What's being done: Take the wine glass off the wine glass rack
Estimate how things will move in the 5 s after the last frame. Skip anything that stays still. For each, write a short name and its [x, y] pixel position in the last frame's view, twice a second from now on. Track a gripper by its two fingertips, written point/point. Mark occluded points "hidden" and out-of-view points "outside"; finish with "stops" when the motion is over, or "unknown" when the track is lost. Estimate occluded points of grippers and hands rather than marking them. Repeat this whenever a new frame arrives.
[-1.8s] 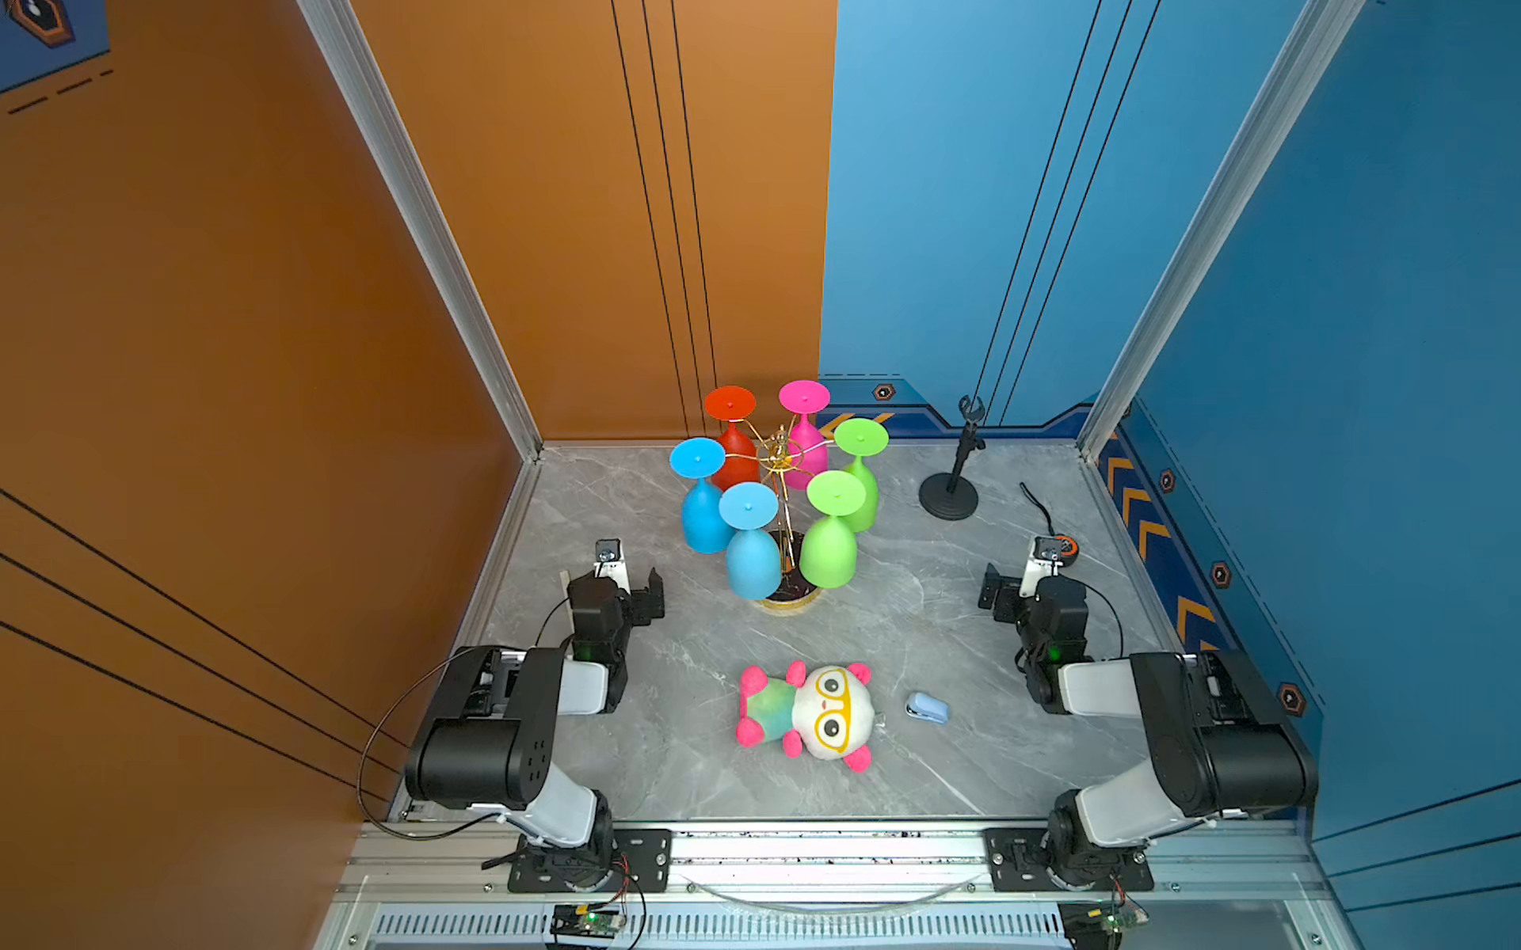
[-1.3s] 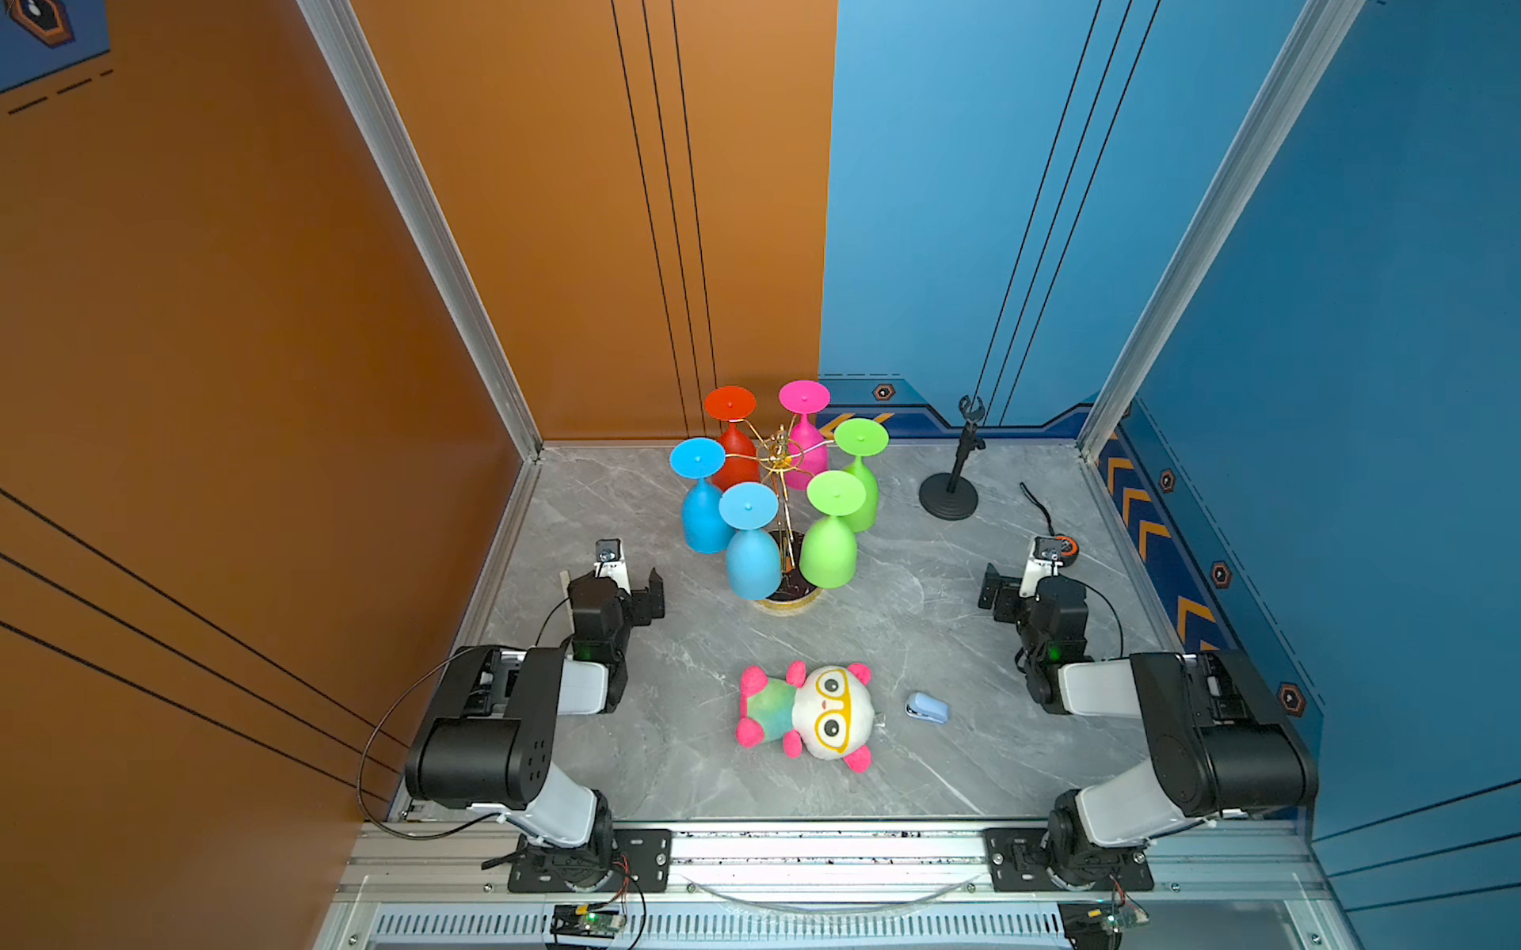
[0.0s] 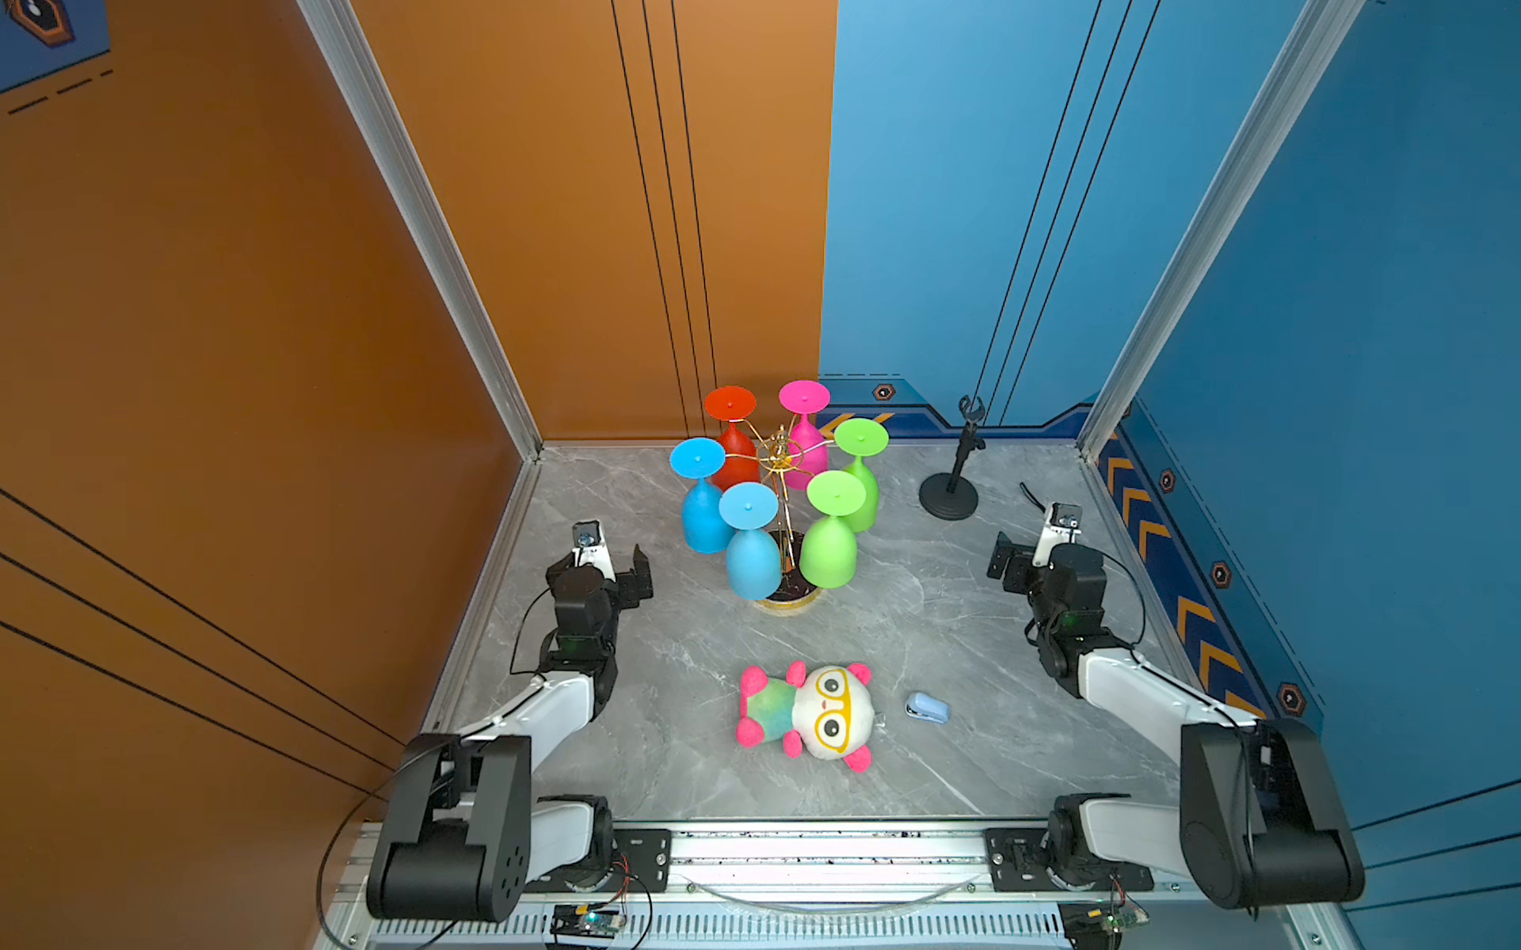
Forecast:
robot's left gripper: [576, 554]/[637, 547] [558, 530]/[626, 519] [602, 550]/[666, 553] [614, 560]/[675, 568] [609, 560]/[672, 568] [607, 565]/[670, 573] stops
robot's right gripper: [1001, 535]/[1064, 545] [998, 482]/[1057, 494] [918, 495]/[949, 505] [869, 494]/[883, 505] [856, 491]/[868, 501] [850, 491]/[858, 499] [850, 488]/[854, 492] [850, 486]/[852, 489] [849, 482]/[850, 483] stops

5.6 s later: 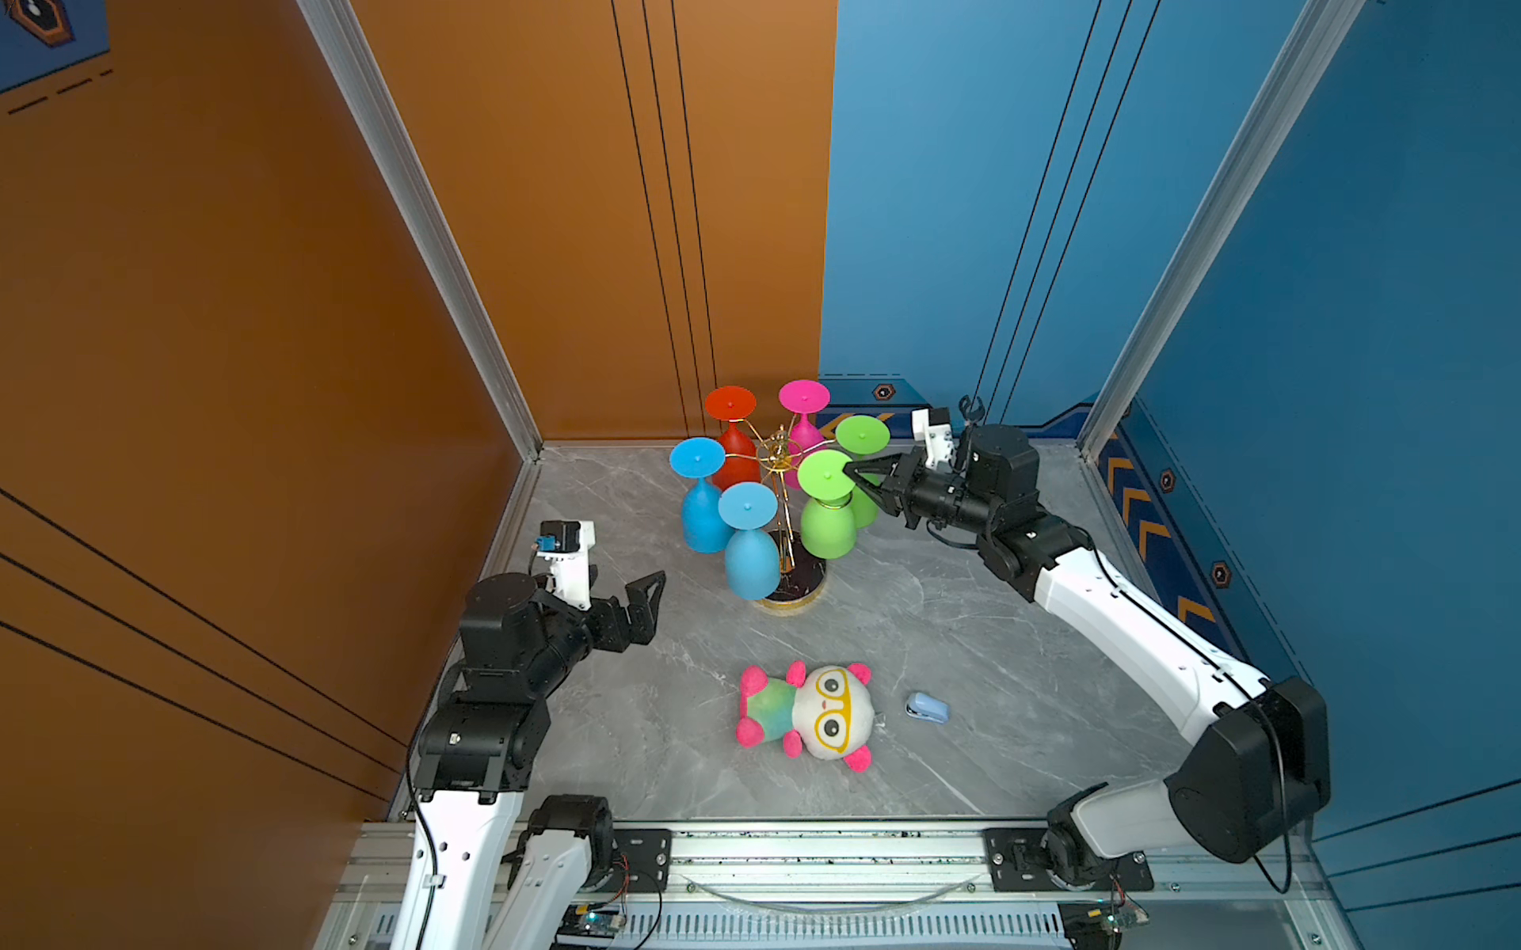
green wine glass: [827, 506] [819, 508] [824, 518] [832, 530] [848, 553] [847, 577] [838, 595] stops
robot's left gripper: [599, 570]/[663, 576] [597, 570]/[661, 576] [601, 572]/[664, 579] [626, 571]/[683, 585] [660, 578]/[703, 597] [728, 609]/[755, 630] [782, 607]/[800, 621] [807, 601]/[818, 609] [820, 607]/[822, 609] [829, 607]/[830, 608] [836, 618]/[837, 620]
robot's right gripper: [846, 469]/[846, 469] [833, 472]/[833, 473] [827, 474]/[828, 475] [831, 496]/[831, 497] [855, 527]/[856, 527] [856, 564]/[857, 564] [851, 580]/[852, 580] [845, 586]/[845, 586] [846, 589]/[847, 588] [860, 590]/[866, 585] [900, 570]/[919, 568]

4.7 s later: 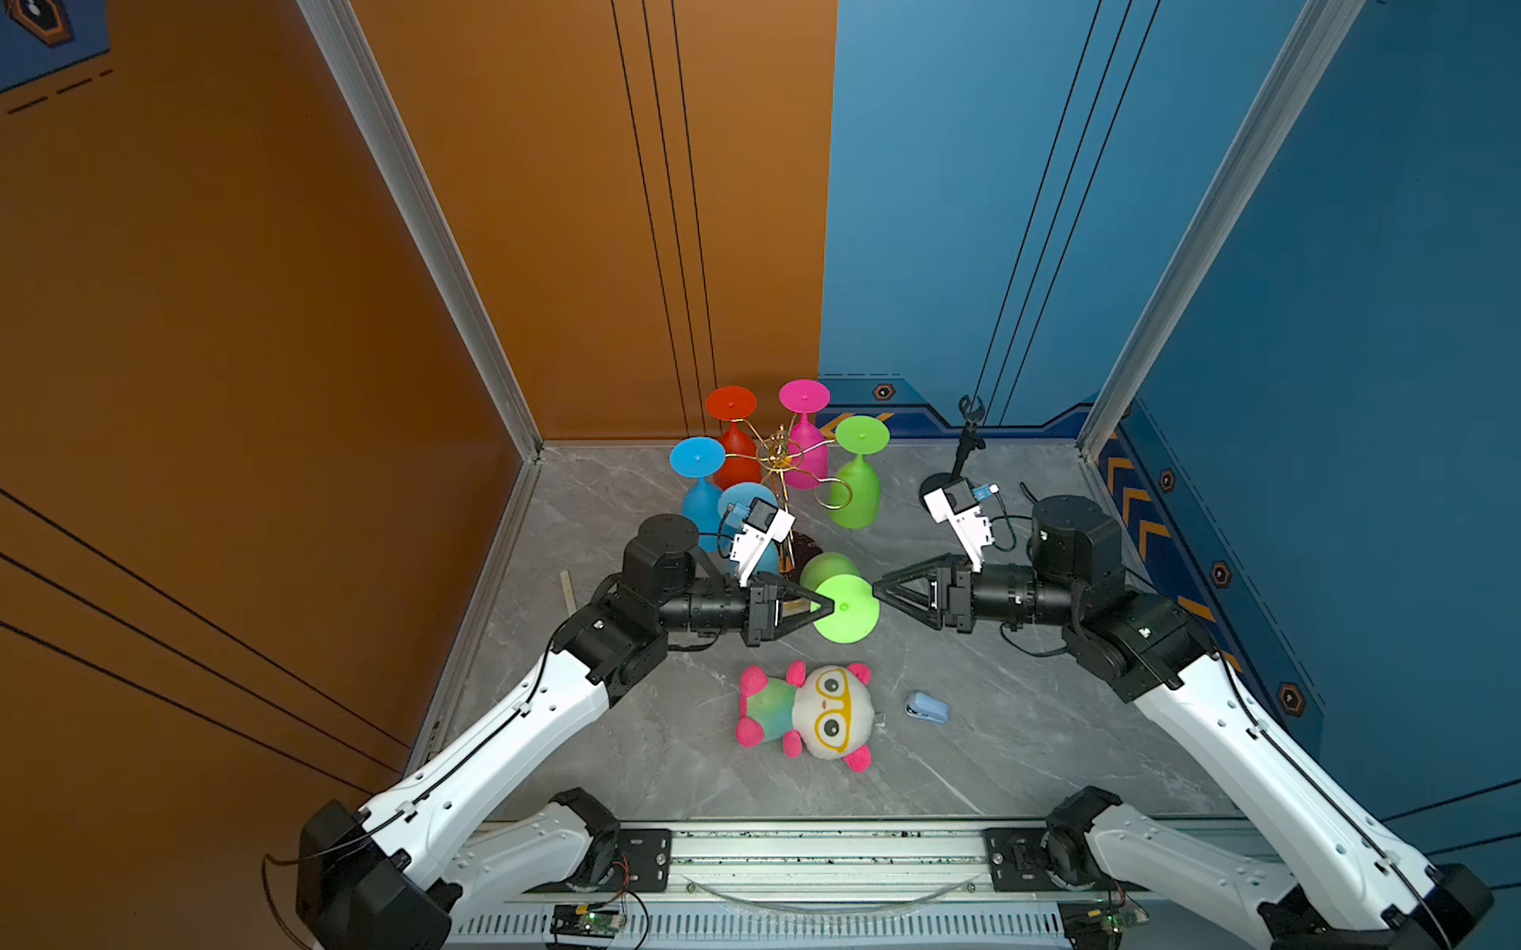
green wine glass: [839, 596] [839, 605] [839, 614] [839, 622] [839, 616] [839, 613] [841, 610] [851, 608] [860, 606] [914, 578] [922, 547]
robot's left gripper: [832, 607]/[833, 608] [835, 634]/[836, 636] [837, 688]/[838, 691] [830, 697]/[830, 700] [817, 693]/[816, 695] [809, 678]/[808, 679] [802, 669]/[802, 671] [808, 666]/[803, 676] [820, 659]/[815, 702] [744, 619]/[786, 671] [671, 612]/[728, 649]
robot's right gripper: [874, 589]/[884, 582] [908, 563]/[932, 567] [899, 551]/[927, 562] [879, 542]/[906, 551] [865, 551]/[885, 556] [864, 573]/[877, 574] [873, 575]/[876, 575] [876, 581]/[877, 581] [900, 572]/[901, 572] [959, 549]/[960, 549] [957, 522]/[958, 521]

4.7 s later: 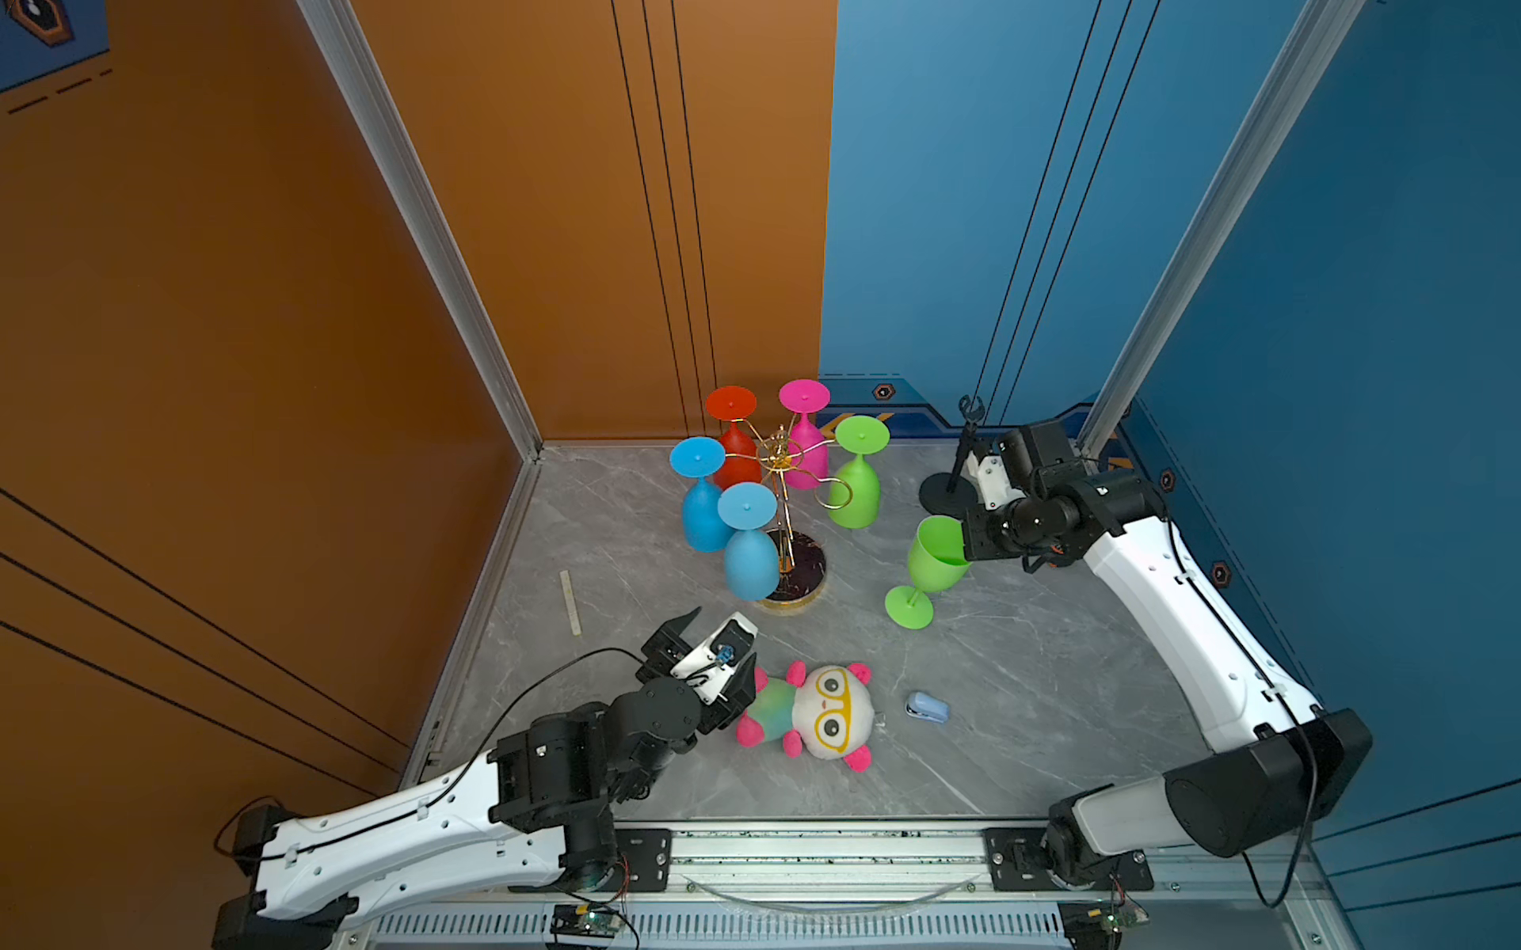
green wine glass: [929, 570] [917, 532] [901, 503] [886, 499] stops
robot's left gripper: [700, 611]/[751, 655] [665, 615]/[723, 650] stops
robot's right gripper: [968, 540]/[969, 540] [950, 504]/[951, 504] [930, 476]/[932, 476] [914, 473]/[915, 473] [904, 473]/[906, 473] [898, 469]/[902, 469] [889, 474]/[907, 472] [891, 455]/[923, 453] [910, 418]/[944, 425] [882, 431]/[907, 444] [867, 433]/[878, 443]

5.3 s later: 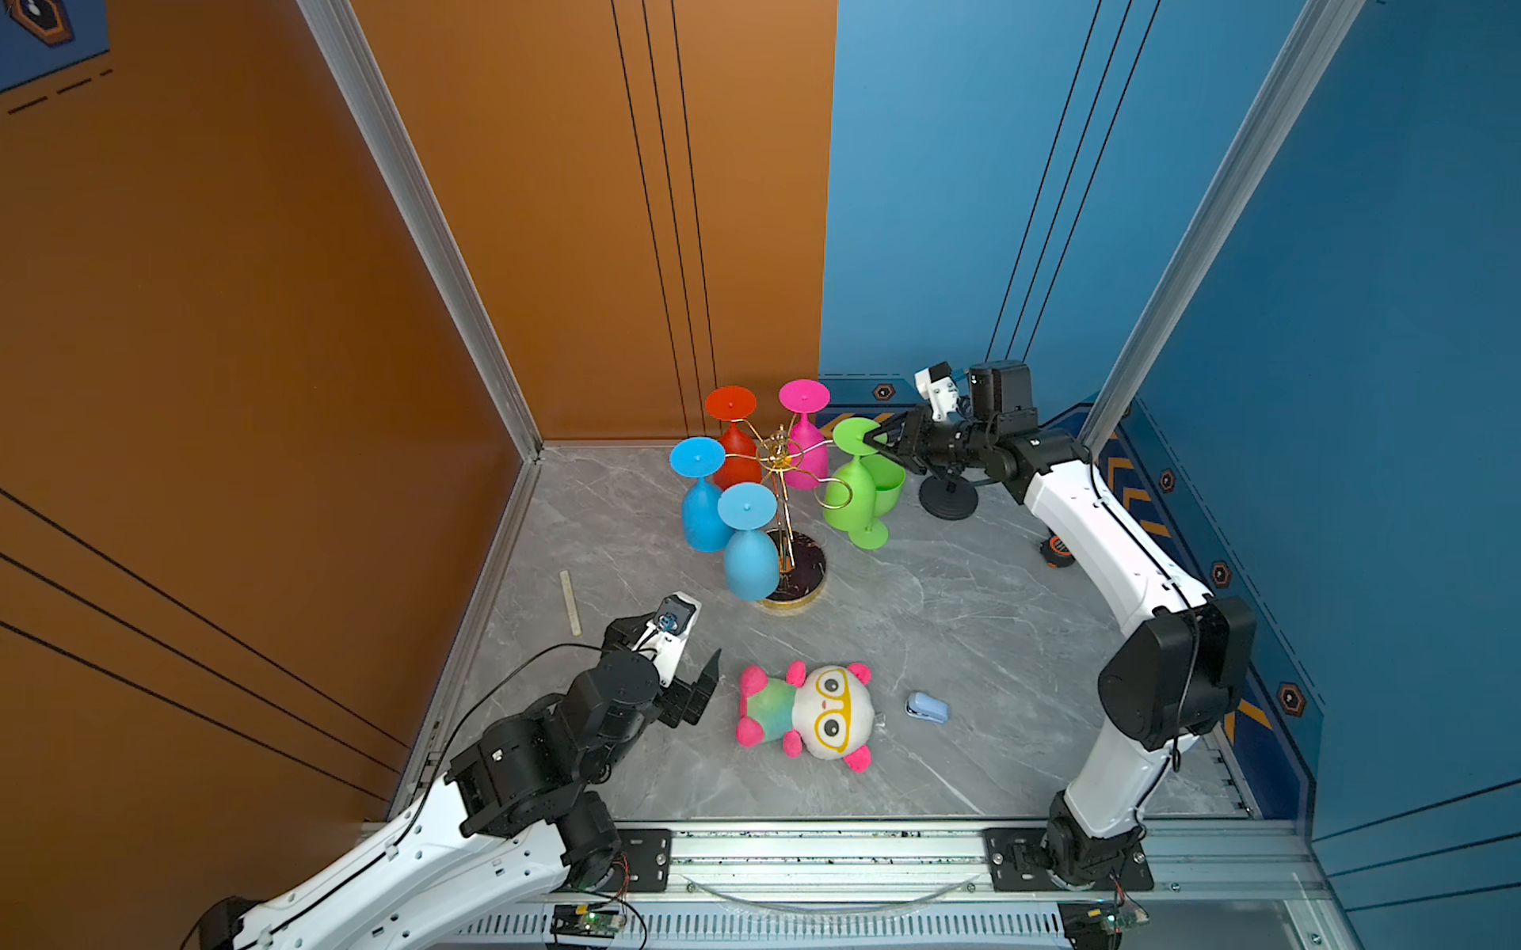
green wine glass: [856, 477] [864, 471] [867, 465] [856, 458] [848, 450] [837, 457] [846, 466] [878, 486] [915, 525] [893, 572] [853, 603]
robot's left gripper: [657, 617]/[717, 652] [657, 617]/[717, 652] [657, 617]/[717, 652] [657, 617]/[718, 653] [656, 617]/[717, 652] [655, 617]/[716, 652] [661, 620]/[721, 657] [685, 621]/[744, 661] [725, 615]/[778, 654] [762, 607]/[803, 634] [800, 611]/[817, 626]
robot's right gripper: [866, 438]/[872, 445] [870, 438]/[873, 442] [869, 439]/[870, 441] [861, 433]/[862, 434] [859, 422]/[860, 424] [842, 432]/[842, 433] [854, 439]/[854, 440] [885, 466]/[886, 467] [919, 516]/[920, 517] [891, 573]/[892, 572] [857, 607]/[858, 606]

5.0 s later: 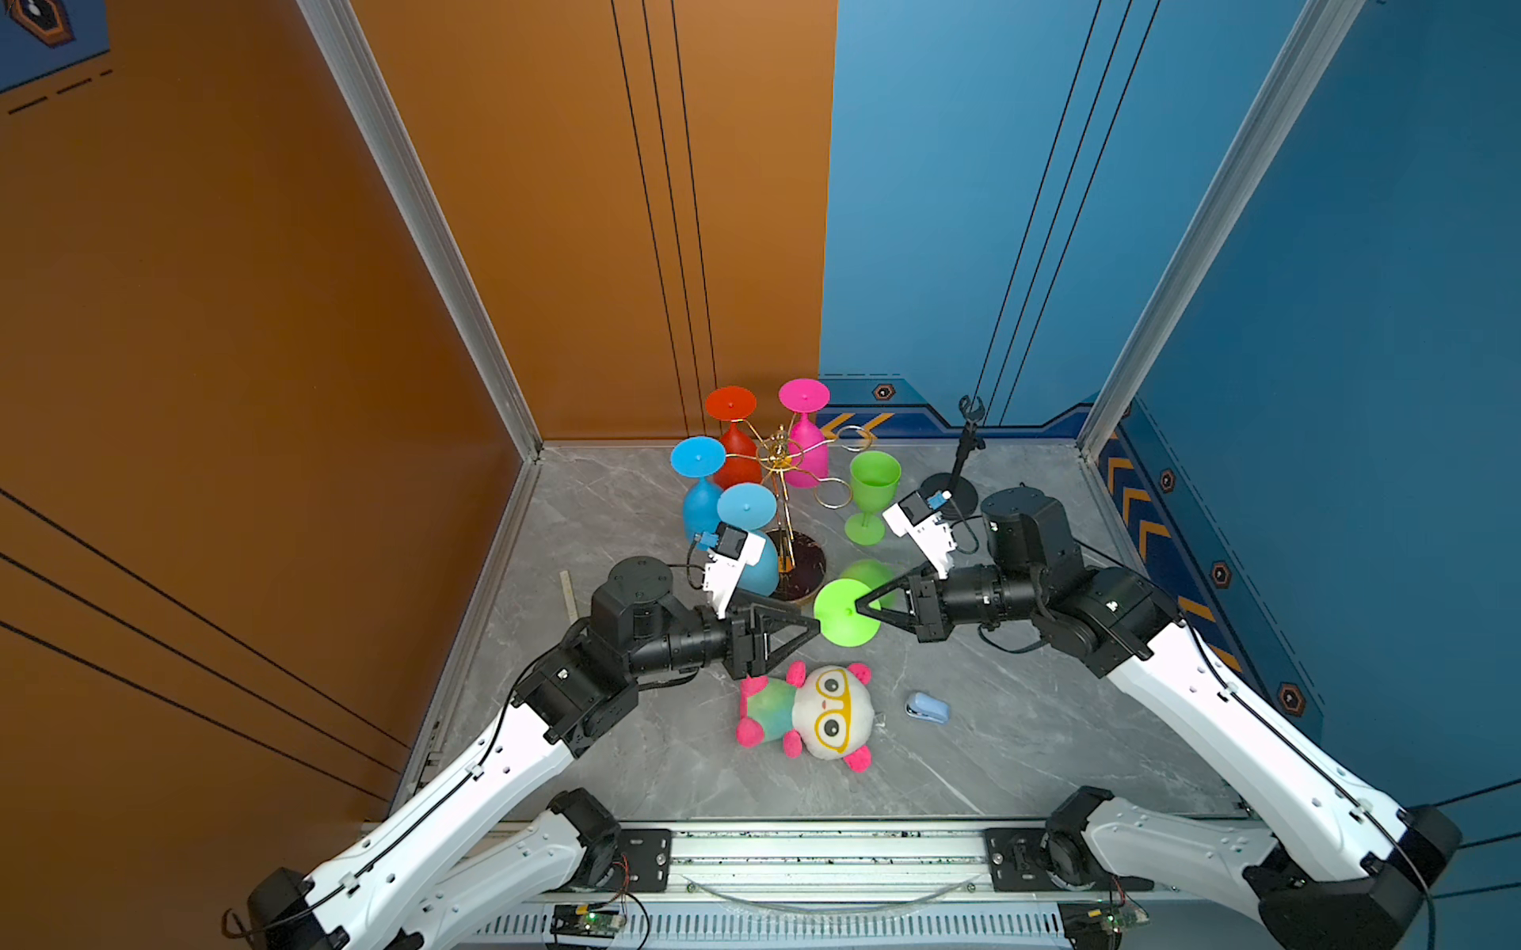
green wine glass: [853, 603] [839, 615] [836, 613] [833, 616] [832, 621] [834, 630] [833, 635] [830, 637] [827, 639] [826, 628] [827, 617]
robot's left gripper: [799, 611]/[817, 626] [805, 616]/[817, 627] [788, 617]/[805, 628] [804, 618]/[812, 625] [812, 625]/[813, 626] [819, 636]/[820, 637] [809, 668]/[810, 670] [817, 705]/[817, 708] [808, 709]/[808, 712] [798, 695]/[797, 697] [800, 681]/[799, 683]
robot's right gripper: [857, 607]/[858, 606] [843, 617]/[844, 616] [842, 616]/[842, 616] [838, 620]/[839, 620] [839, 621]/[841, 619] [871, 601]/[884, 591] [902, 565]/[928, 570] [896, 553]/[924, 562] [871, 556]/[901, 560] [858, 561]/[884, 562] [858, 572]/[871, 572]

